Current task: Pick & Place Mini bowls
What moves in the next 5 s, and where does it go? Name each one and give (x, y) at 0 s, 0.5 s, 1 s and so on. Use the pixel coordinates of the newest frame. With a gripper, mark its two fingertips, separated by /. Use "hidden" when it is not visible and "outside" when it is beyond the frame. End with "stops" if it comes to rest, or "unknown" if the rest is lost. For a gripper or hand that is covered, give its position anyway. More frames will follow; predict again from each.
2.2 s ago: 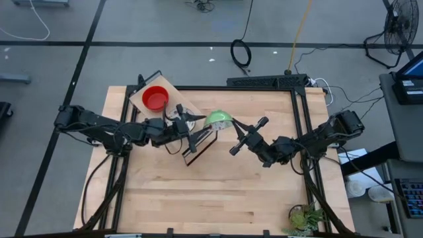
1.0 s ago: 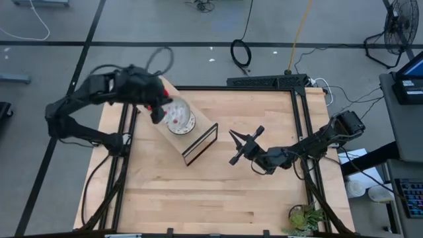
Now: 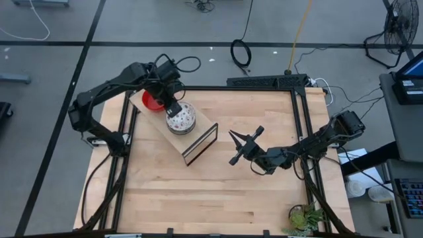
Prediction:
robot's left gripper: (176, 107)/(176, 108) (172, 111)/(172, 111) (175, 112)/(175, 113) (177, 111)/(177, 112) (176, 109)/(179, 114) (173, 92)/(177, 99) (133, 82)/(137, 92) (154, 114)/(154, 123) (161, 122)/(161, 131) (164, 134)/(163, 143) (163, 148)/(161, 158)
robot's right gripper: (230, 131)/(230, 130) (229, 131)/(230, 130) (229, 131)/(230, 130) (229, 131)/(230, 131) (229, 131)/(230, 131) (231, 131)/(232, 130) (238, 139)/(238, 138) (248, 130)/(248, 129) (262, 128)/(262, 128) (265, 131)/(265, 131) (266, 141)/(266, 141)

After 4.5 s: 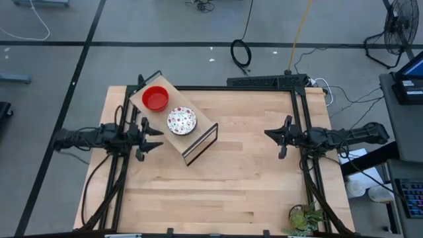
robot's left gripper: (164, 134)/(163, 143) (163, 148)/(161, 158) (163, 156)/(159, 165) stops
robot's right gripper: (265, 131)/(265, 131) (266, 141)/(266, 141) stops

